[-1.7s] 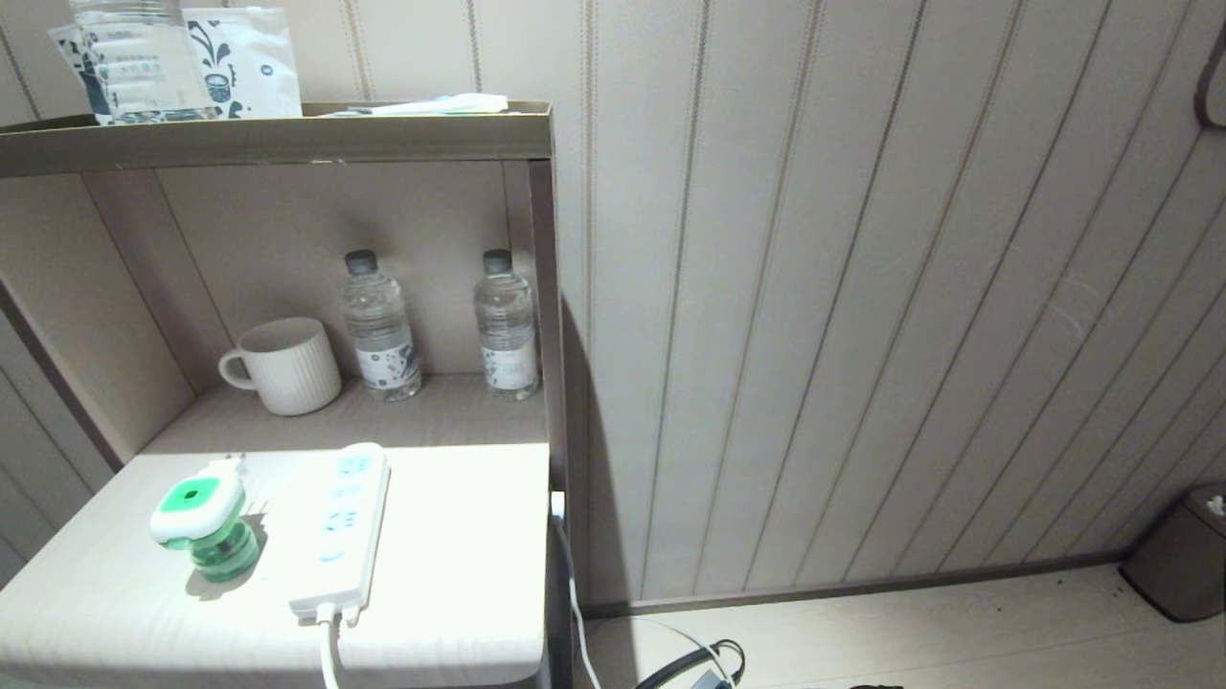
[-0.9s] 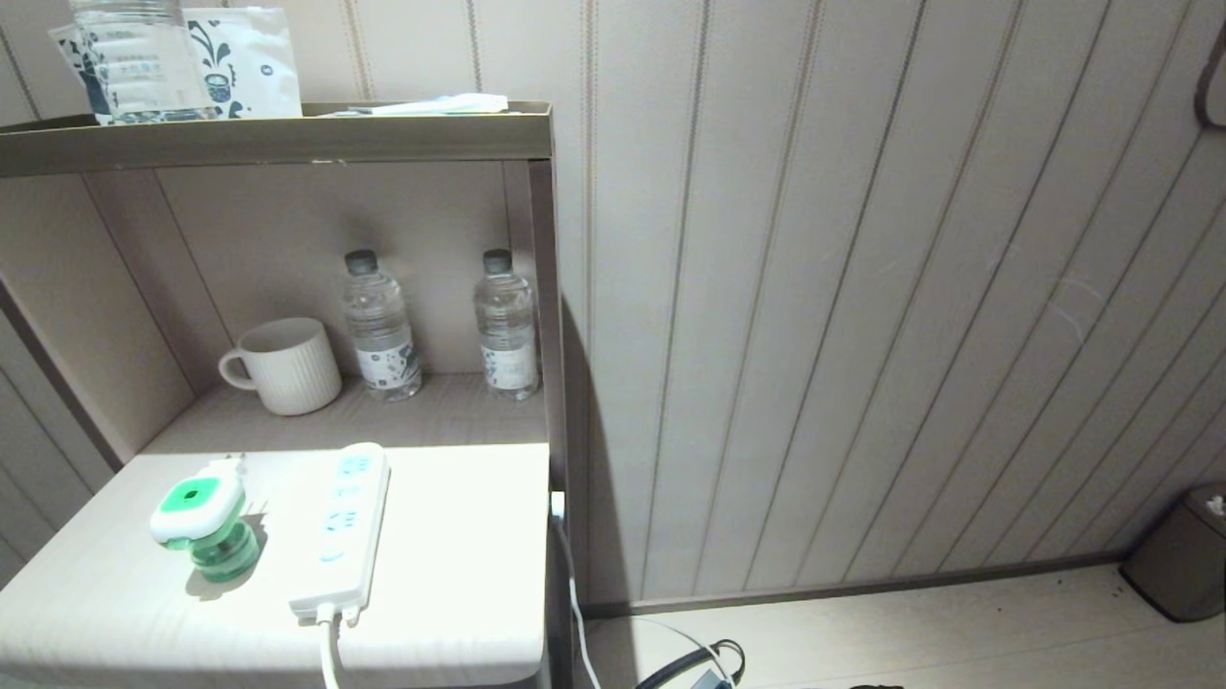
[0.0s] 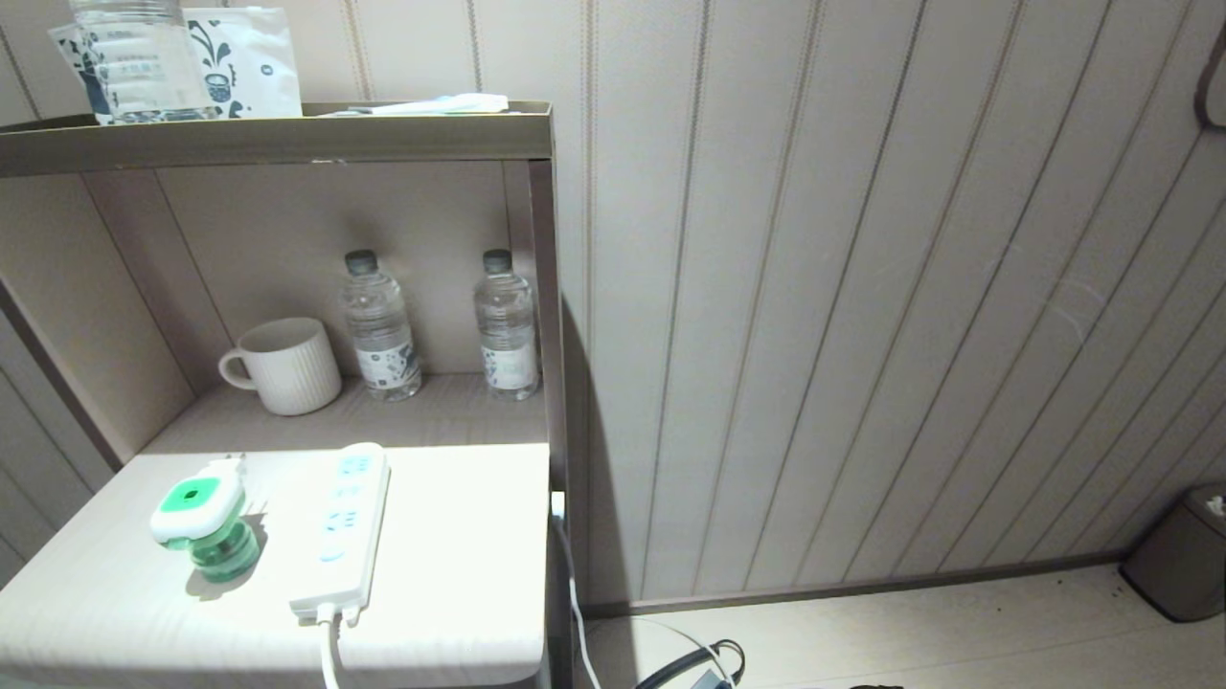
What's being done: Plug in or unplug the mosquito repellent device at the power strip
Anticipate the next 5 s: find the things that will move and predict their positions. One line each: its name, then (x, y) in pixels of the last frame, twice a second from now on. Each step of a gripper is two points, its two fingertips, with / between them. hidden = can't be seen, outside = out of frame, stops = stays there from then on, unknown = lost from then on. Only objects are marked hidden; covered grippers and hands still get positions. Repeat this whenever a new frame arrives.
green and white mosquito repellent device: (207, 521) (207, 521) (207, 521) (207, 521) (207, 521) (208, 519) (214, 509) (218, 496) stops
robot's left gripper: outside outside (78, 607)/(81, 607) (109, 633)/(112, 633) (145, 595)/(213, 600) (190, 564)/(279, 566) (207, 539)/(303, 536) (190, 532)/(292, 523) (163, 537)/(272, 527) (153, 528)/(265, 514) (171, 498)/(277, 485)

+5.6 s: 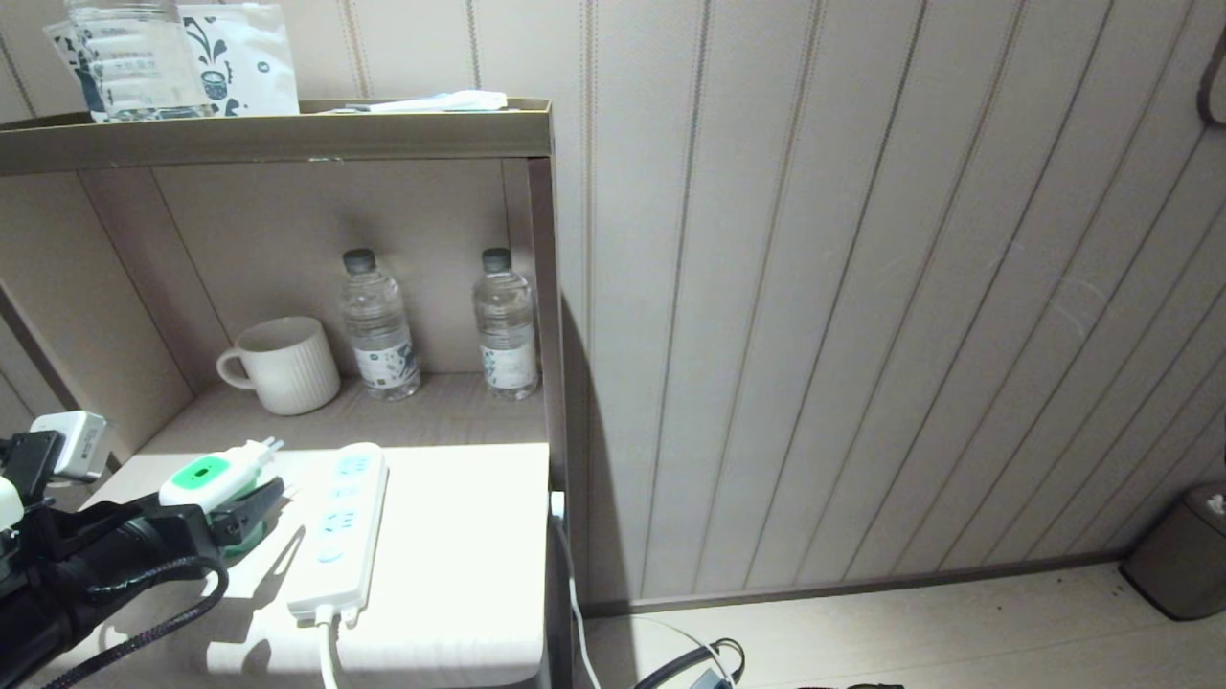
green and white mosquito repellent device: (218, 496) (218, 496) (218, 496) (218, 496) (218, 496) (218, 496) (218, 496) (206, 478) (192, 459) stops
white power strip: (341, 530) (341, 530) (341, 530) (341, 530) (341, 530) (341, 530) (341, 530) (332, 514) (322, 496) stops
robot's left gripper: (179, 495)/(283, 482) (168, 487)/(275, 475) (163, 497)/(271, 485) (158, 497)/(268, 484) (149, 498)/(261, 485) (135, 494)/(251, 479) (133, 501)/(250, 485) (131, 506)/(248, 489) (127, 506)/(245, 488) (117, 480)/(236, 463) (127, 460)/(242, 442)

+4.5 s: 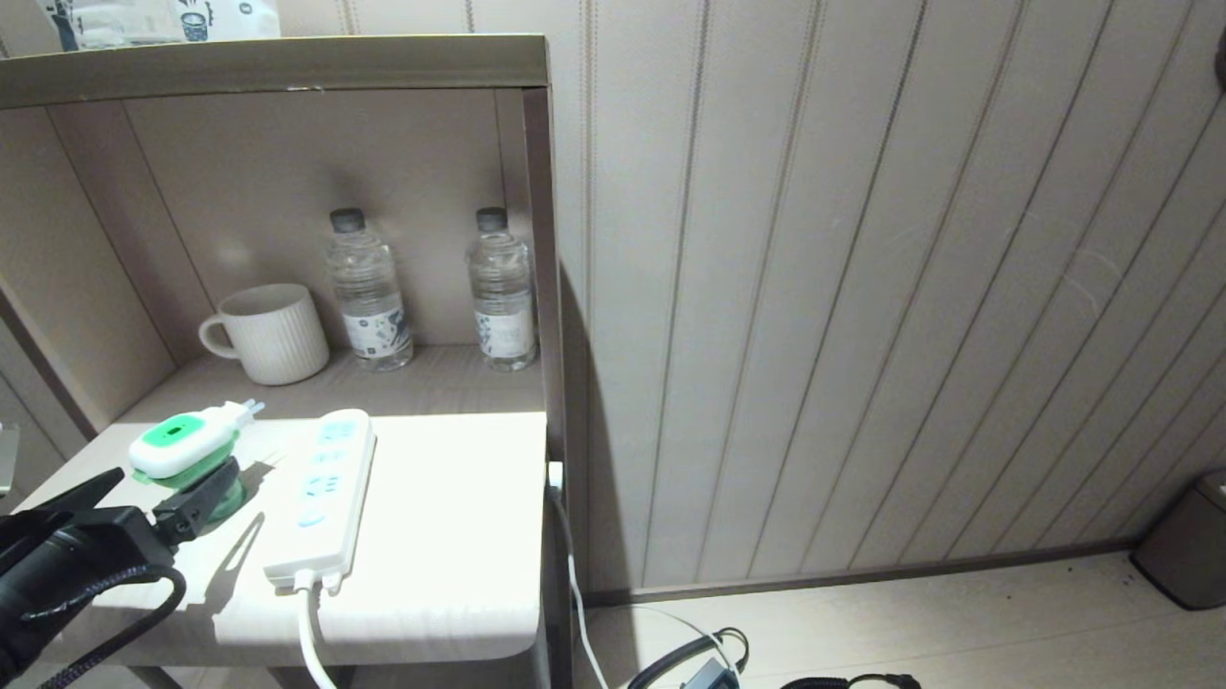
green and white mosquito repellent device: (192, 459) (192, 459) (192, 458) (195, 455) (193, 455) (195, 455) (193, 455) (178, 457) (172, 452) (108, 425) (46, 434)
robot's left gripper: (118, 479)/(236, 462) (127, 458)/(242, 440) (129, 439)/(242, 421) (143, 449)/(253, 431) (143, 443)/(253, 426) (155, 430)/(266, 420) (144, 428)/(259, 418) (169, 415)/(231, 410) (162, 413)/(224, 407) (116, 388)/(186, 380) (24, 380)/(110, 371)

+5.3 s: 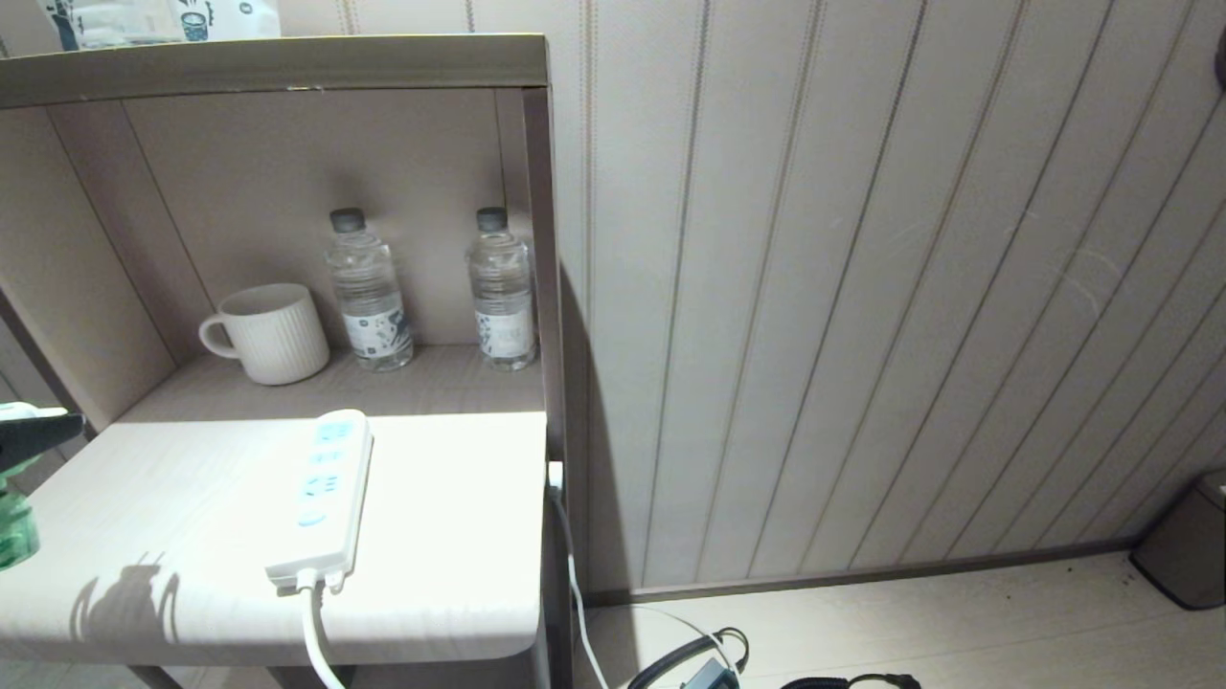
green and white mosquito repellent device: (8, 475) (12, 484) (20, 485) (53, 469) (58, 482) (57, 500) (55, 538) (50, 587) (85, 560) (189, 479) (213, 521)
white power strip: (322, 496) (322, 496) (322, 496) (322, 496) (322, 496) (338, 527) (351, 555) stops
robot's left gripper: outside/(77, 422) outside/(38, 481) (15, 466)/(103, 461) (100, 437)/(176, 427) (108, 450)/(184, 441) (101, 477)/(179, 467) (101, 514)/(180, 503) (83, 580)/(169, 557) (129, 540)/(212, 523) (208, 480)/(283, 473) (215, 523)/(297, 507)

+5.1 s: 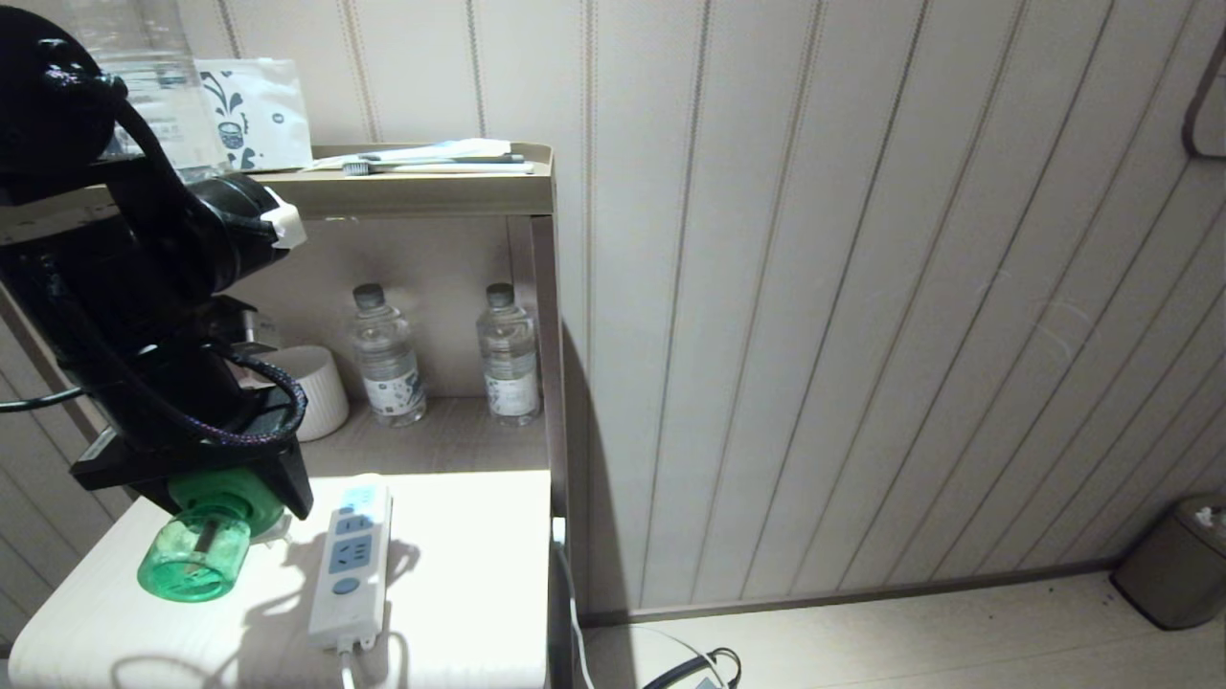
green and white mosquito repellent device: (217, 526) (238, 533) (293, 528) (316, 515) (314, 507) (319, 506) (324, 508) (329, 509) (326, 507) stops
robot's left gripper: (218, 524)/(300, 509) (236, 534)/(315, 521) (286, 541)/(355, 531) (304, 519)/(366, 507) (305, 509)/(365, 497) (307, 511)/(367, 499) (315, 512)/(374, 500) (317, 514)/(377, 502) (315, 510)/(373, 498) stops

